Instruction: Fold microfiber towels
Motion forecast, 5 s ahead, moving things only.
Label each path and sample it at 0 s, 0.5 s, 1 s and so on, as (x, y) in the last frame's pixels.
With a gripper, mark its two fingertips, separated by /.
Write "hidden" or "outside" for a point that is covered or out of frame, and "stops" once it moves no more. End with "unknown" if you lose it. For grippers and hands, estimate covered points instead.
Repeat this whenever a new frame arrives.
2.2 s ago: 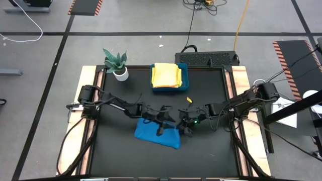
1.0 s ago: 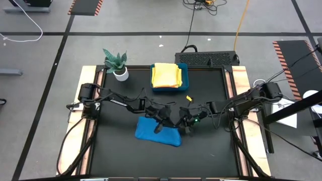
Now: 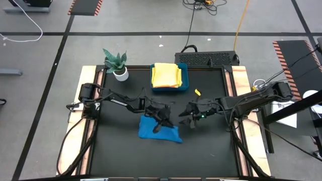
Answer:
blue microfiber towel: (159, 129) (161, 128) (162, 125) (163, 125) (163, 124) (169, 126) (175, 139) (169, 147) (167, 135) (165, 126) (165, 130)
left gripper: (174, 128)/(175, 127) (174, 124)/(174, 123) (174, 119)/(174, 118) (174, 118)/(174, 117) (174, 117)/(174, 116) (171, 119)/(171, 118) (162, 132)/(163, 131) (156, 140)/(156, 138) (156, 124)/(157, 123) (157, 113)/(157, 112) (155, 123)/(155, 122)
right gripper: (179, 123)/(178, 116) (181, 129)/(179, 124) (181, 128)/(180, 126) (182, 132)/(180, 124) (182, 131)/(181, 124) (185, 131)/(186, 129) (187, 140)/(187, 138) (183, 144)/(183, 142) (180, 127)/(180, 126) (177, 117)/(177, 115) (175, 128)/(175, 127)

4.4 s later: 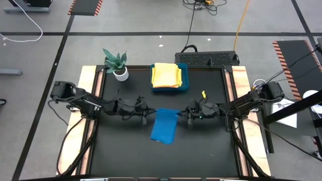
blue microfiber towel: (165, 126) (165, 129) (165, 132) (167, 134) (167, 134) (167, 134) (167, 135) (167, 129) (167, 115) (168, 101) (166, 91)
left gripper: (157, 111)/(157, 110) (155, 121)/(155, 120) (153, 132)/(153, 130) (152, 136)/(155, 127) (157, 124)/(160, 117) (156, 126)/(162, 119) (155, 129)/(163, 121) (155, 125)/(163, 117) (157, 110)/(161, 106) (159, 96)/(159, 94) (158, 90)/(159, 88)
right gripper: (178, 114)/(178, 113) (176, 126)/(176, 124) (174, 138)/(174, 136) (173, 143)/(171, 137) (172, 130)/(173, 125) (174, 131)/(175, 126) (176, 132)/(178, 127) (177, 127)/(179, 122) (177, 113)/(178, 110) (177, 100)/(177, 98) (176, 92)/(175, 89)

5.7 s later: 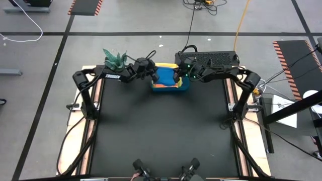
left gripper: (155, 82)/(158, 78) (150, 85)/(151, 81) (144, 89)/(144, 84) (136, 94)/(136, 90) (127, 100)/(128, 98) (125, 104)/(126, 103) (126, 107)/(127, 105) stops
right gripper: (176, 82)/(174, 77) (181, 86)/(180, 81) (185, 89)/(187, 84) (192, 94)/(193, 89) (200, 99)/(200, 95) (202, 103)/(202, 99) stops

